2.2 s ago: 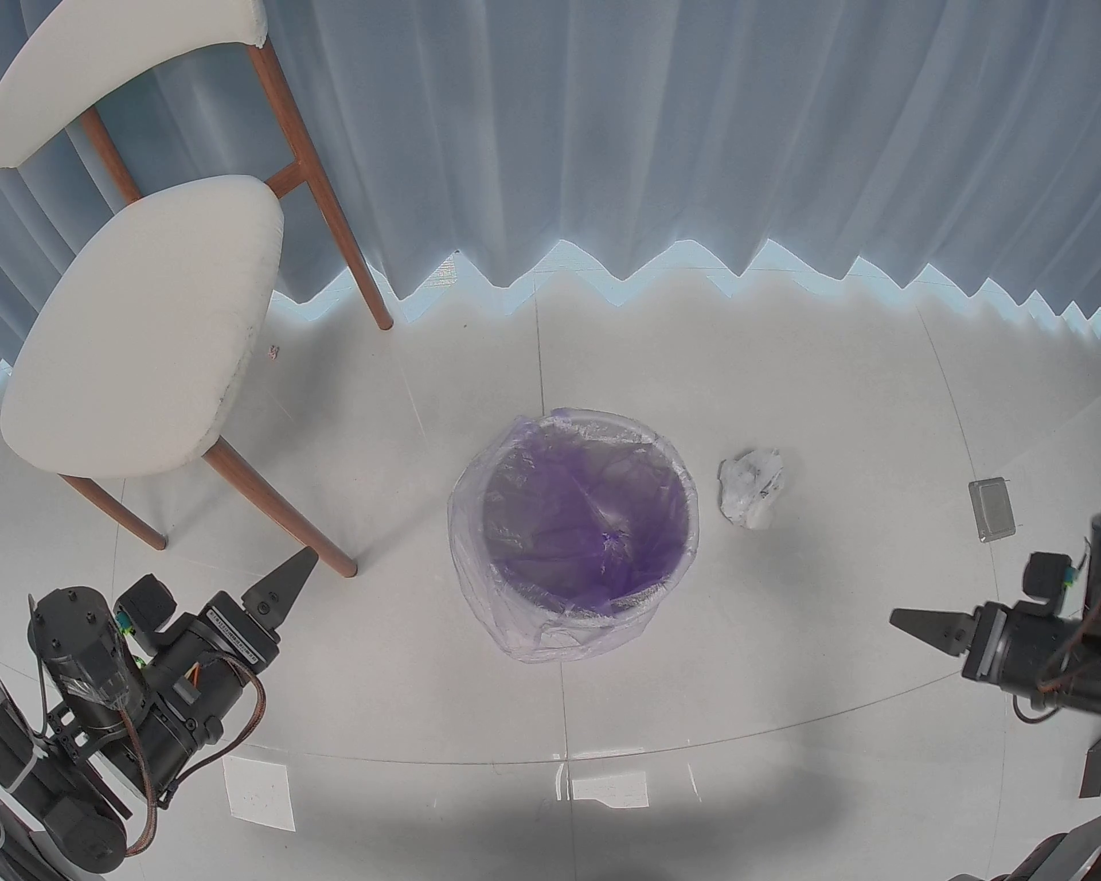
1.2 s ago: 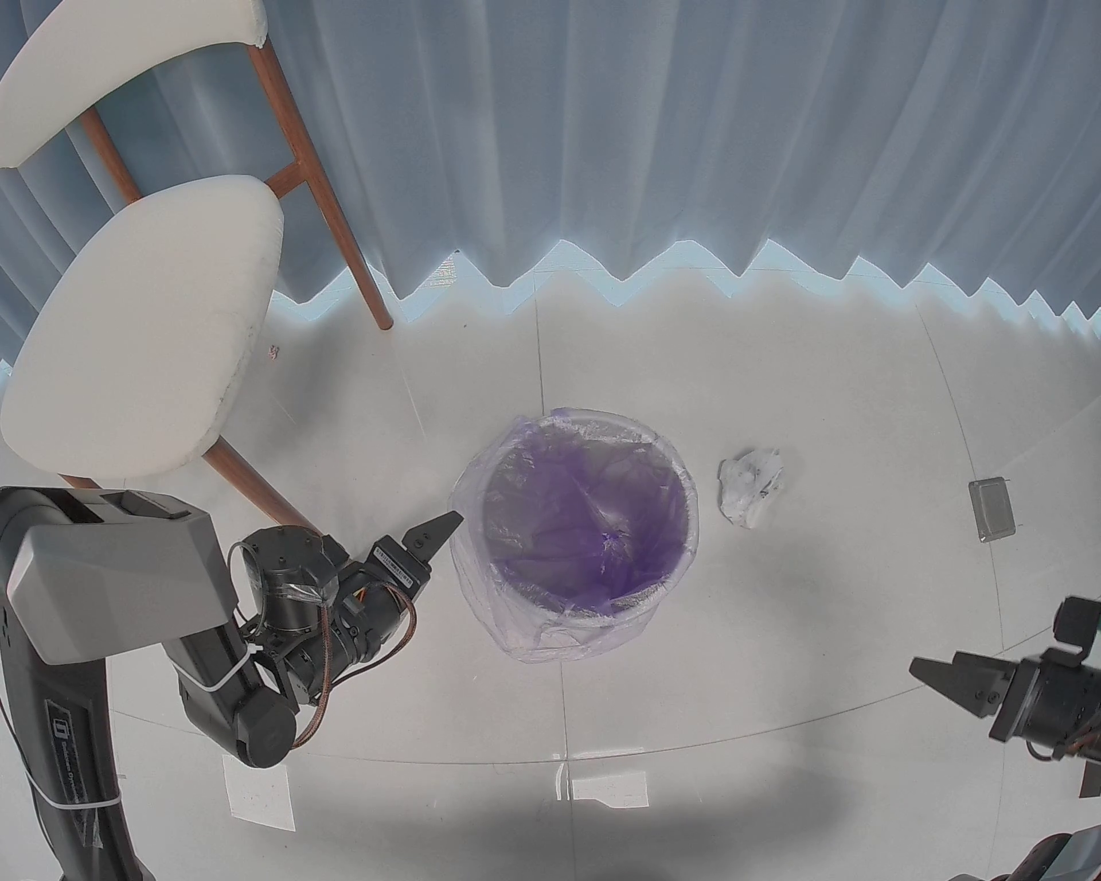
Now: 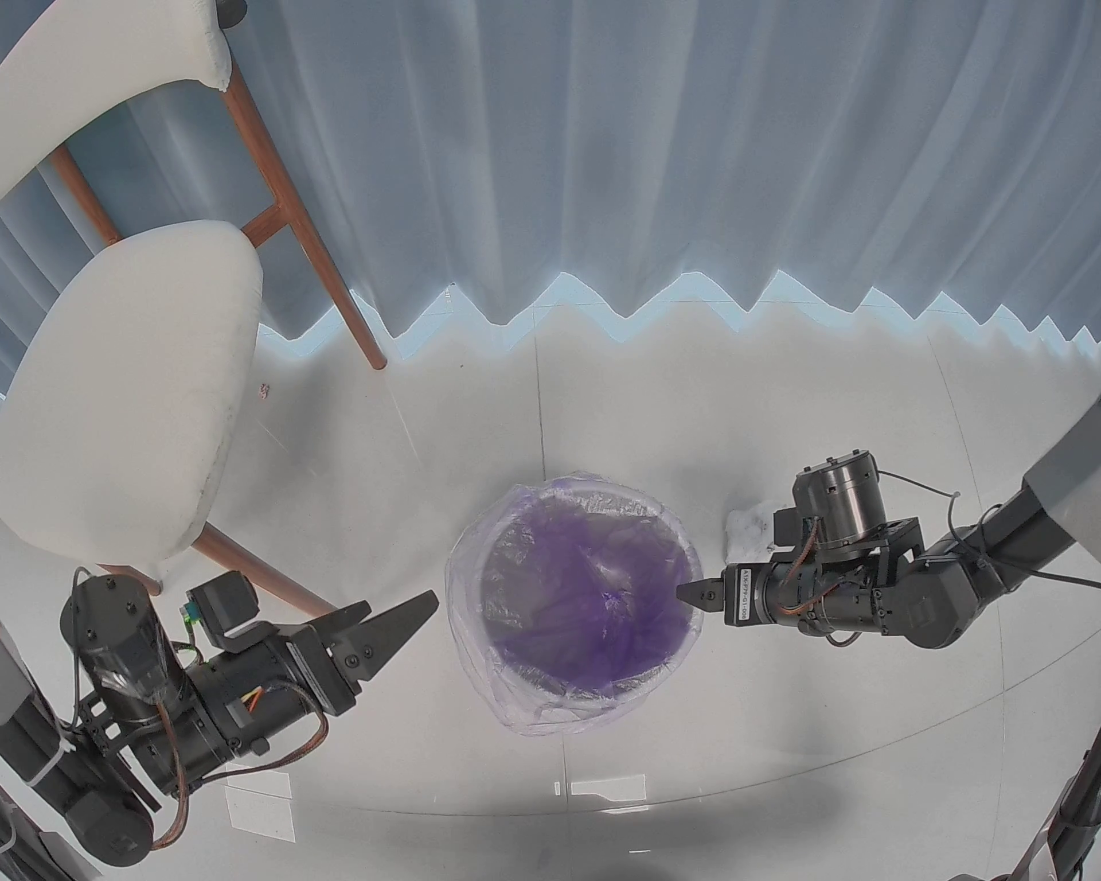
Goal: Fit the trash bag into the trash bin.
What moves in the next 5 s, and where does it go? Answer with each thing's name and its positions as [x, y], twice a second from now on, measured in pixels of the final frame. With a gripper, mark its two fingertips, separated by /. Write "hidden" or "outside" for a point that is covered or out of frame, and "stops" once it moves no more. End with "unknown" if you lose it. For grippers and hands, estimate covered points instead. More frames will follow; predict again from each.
white trash bin: [581, 592] [581, 604] [591, 597] [632, 607] [707, 650] [748, 685] [752, 687] [755, 687] [759, 687] stops
purple plastic trash bag: [573, 602] [573, 614] [584, 607] [619, 617] [685, 657] [723, 687] [726, 688] stops
robot's left gripper: [364, 602]/[427, 596] [326, 608]/[384, 602] [288, 581]/[339, 565] [284, 590]/[332, 570] [309, 617]/[327, 565] [428, 714]/[449, 677] [493, 725]/[538, 692] [535, 678]/[540, 674] [492, 672]/[495, 670] [498, 713]/[501, 711] [431, 718]/[485, 671]
robot's right gripper: [682, 597]/[758, 592] [642, 610]/[718, 603] [664, 612]/[681, 611] [730, 596]/[741, 597] [837, 650]/[846, 650] [880, 697]/[887, 696] [884, 693]/[891, 693] [884, 697]/[891, 696] [887, 695]/[894, 694] [891, 682]/[898, 682] [894, 679]/[901, 678]

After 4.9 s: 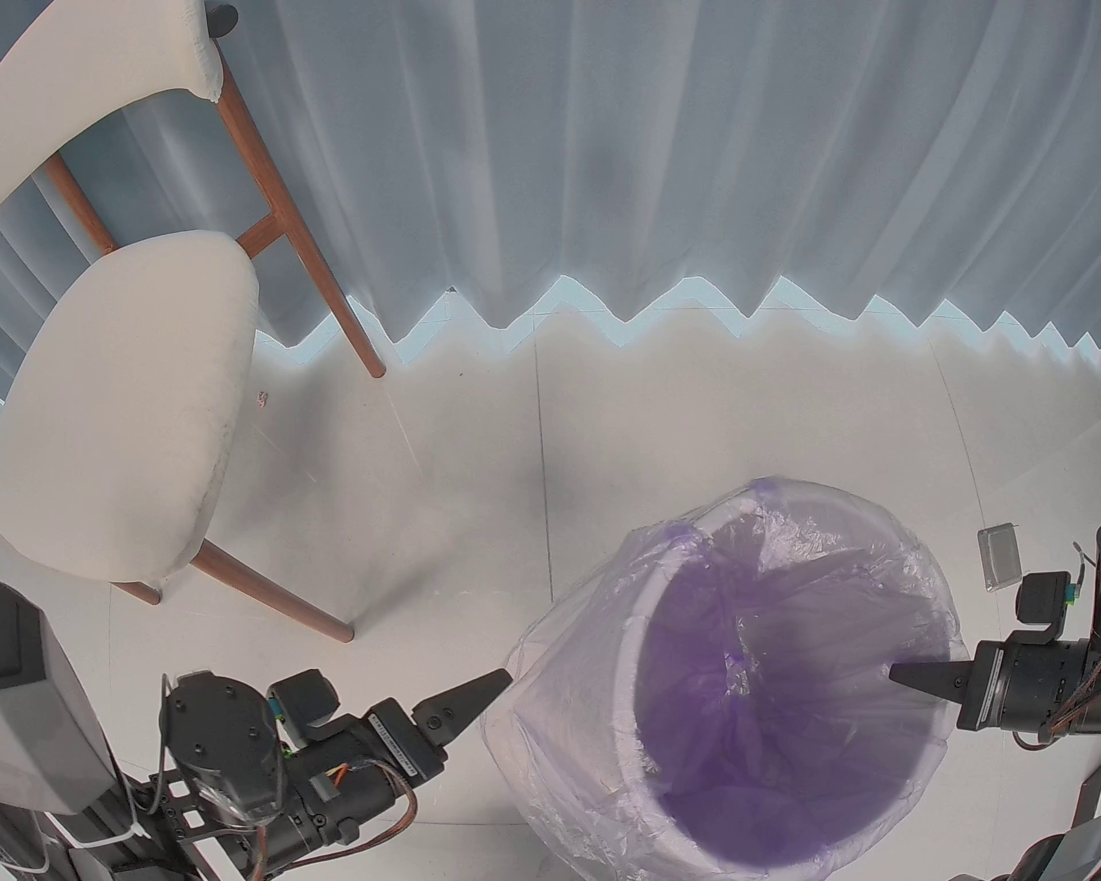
white trash bin: [766, 683] [759, 704] [760, 718] [761, 731] [762, 745] [764, 745] [762, 751] [736, 751] [679, 733] [632, 690] [599, 678]
purple plastic trash bag: [731, 687] [738, 707] [742, 721] [746, 735] [750, 748] [752, 748] [754, 751] [731, 747] [674, 731] [629, 689] [601, 673]
robot's left gripper: [450, 719]/[503, 676] [365, 664]/[400, 622] [420, 738]/[499, 780] [488, 697]/[606, 735] [554, 733]/[674, 775] [585, 736]/[700, 772] [648, 747]/[663, 751] [645, 749]/[659, 752] [569, 731]/[582, 733] [485, 687]/[498, 687] [446, 692]/[455, 692]
robot's right gripper: [894, 680]/[901, 679] [891, 681]/[899, 679] [881, 688]/[890, 684] [876, 701]/[886, 697] [876, 712]/[885, 707] [876, 713]/[886, 709] [877, 715]/[887, 710] [844, 727]/[914, 694] [860, 689]/[928, 671] [857, 648]/[906, 667] [829, 618]/[871, 648]

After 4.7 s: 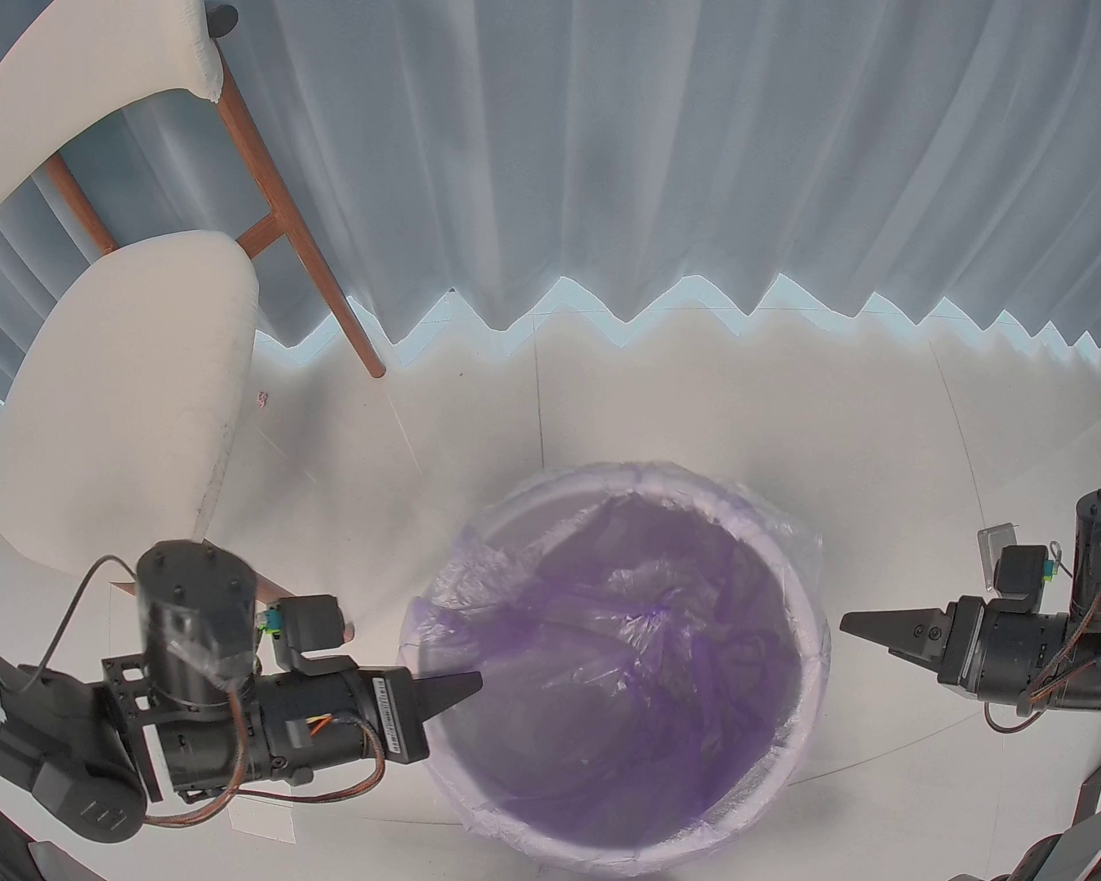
white trash bin: [616, 668] [588, 685] [590, 681] [597, 674] [593, 668] [595, 664] [598, 652] [599, 641] [601, 636] [608, 618] [607, 622]
purple plastic trash bag: [616, 666] [592, 678] [595, 674] [597, 669] [593, 663] [595, 660] [598, 650] [599, 640] [601, 636] [608, 618] [607, 622]
robot's left gripper: [468, 678]/[479, 678] [440, 708]/[449, 708] [443, 703]/[451, 703] [446, 697]/[454, 697] [441, 693]/[449, 693] [443, 690]/[452, 689] [449, 685]/[458, 684] [451, 679]/[460, 678] [451, 674]/[459, 673] [452, 649]/[460, 648] [453, 650]/[461, 649]
robot's right gripper: [845, 633]/[892, 657] [823, 610]/[863, 640] [805, 634]/[849, 658] [817, 659]/[820, 660] [824, 661]/[826, 662] [814, 670]/[860, 679] [805, 691]/[852, 692] [791, 686]/[839, 688] [812, 678]/[815, 678] [816, 678]/[819, 678] [828, 659]/[832, 659]

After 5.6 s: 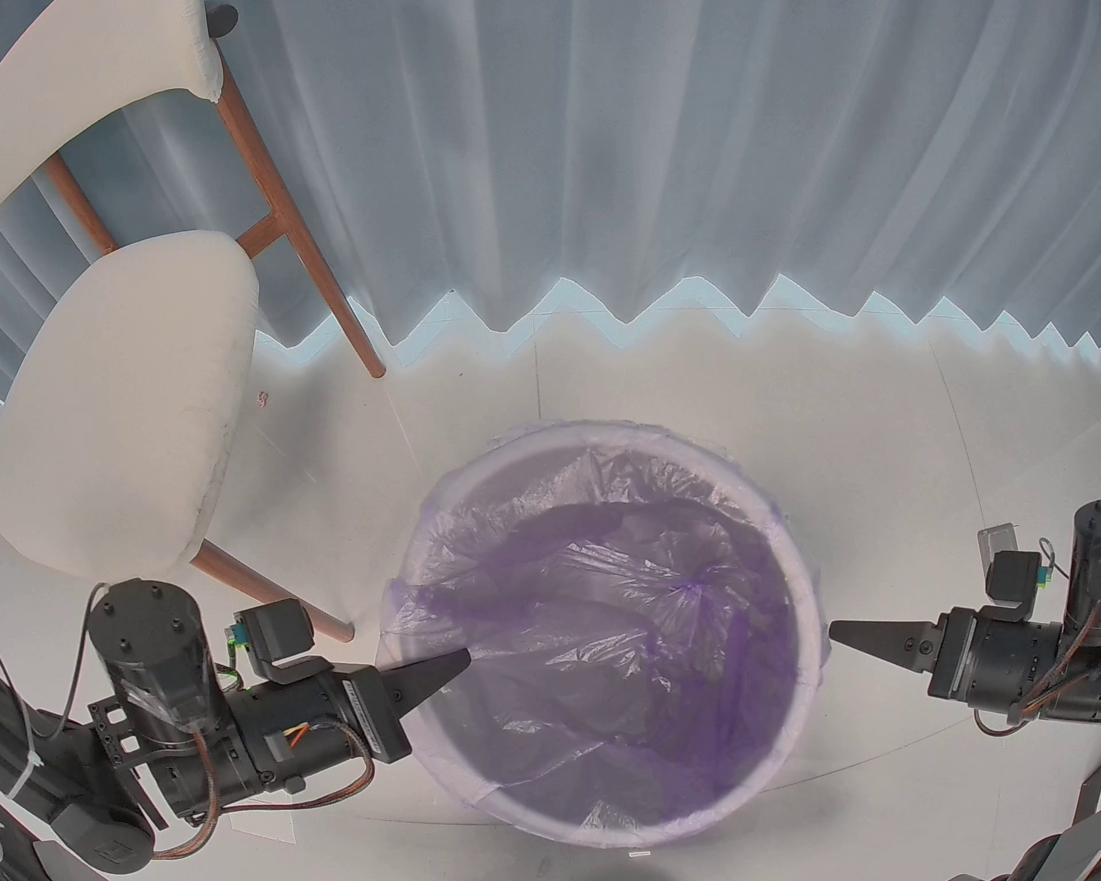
white trash bin: [604, 633] [595, 609] [585, 584] [581, 567] [596, 557] stops
purple plastic trash bag: [604, 633] [593, 611] [583, 589] [577, 574] [587, 565] stops
crumpled white paper: hidden hidden hidden [759, 549] [759, 549] [759, 549] [759, 549] [759, 549] [759, 549] [762, 546] [788, 514]
robot's left gripper: [454, 653]/[464, 653] [477, 601]/[487, 598] [489, 602]/[498, 598] [491, 589]/[500, 585] [463, 606]/[527, 571] [434, 610]/[510, 570] [384, 524]/[471, 502] [276, 452]/[362, 466] [213, 419]/[290, 418] [196, 427]/[272, 424] [132, 455]/[201, 450]
robot's right gripper: [833, 640]/[880, 655] [892, 630]/[925, 651] [934, 659]/[959, 676] [946, 671]/[967, 685] [946, 675]/[967, 687] [933, 642]/[959, 658] [832, 544]/[890, 561] [757, 526]/[815, 542] [739, 513]/[794, 529] [757, 535]/[771, 539] [805, 499]/[811, 502]

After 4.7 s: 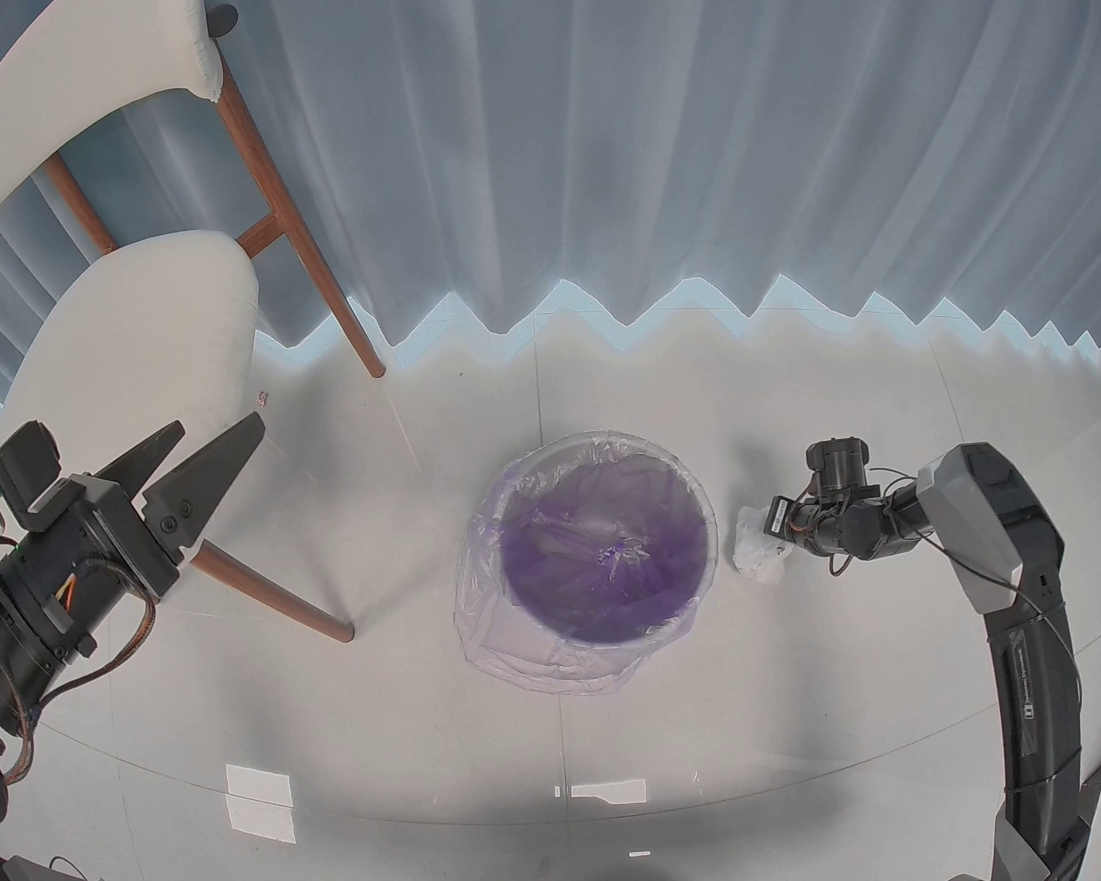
crumpled white paper: [764, 544] [784, 497] [717, 473] [649, 498] [616, 521] [621, 523] [606, 554] stops
robot's left gripper: [176, 427]/[249, 420] [106, 512]/[173, 517] [96, 722]/[172, 765] [61, 741]/[137, 778] [99, 759]/[184, 825] stops
robot's right gripper: [774, 528]/[779, 529] [808, 470]/[814, 474] [734, 457]/[742, 459] [648, 482]/[657, 480] [627, 507]/[635, 506] [631, 509]/[639, 508] [592, 507]/[674, 493] [784, 452]/[861, 450] [971, 560]/[1025, 540] [986, 762]/[1045, 715] [1012, 756]/[1071, 707]

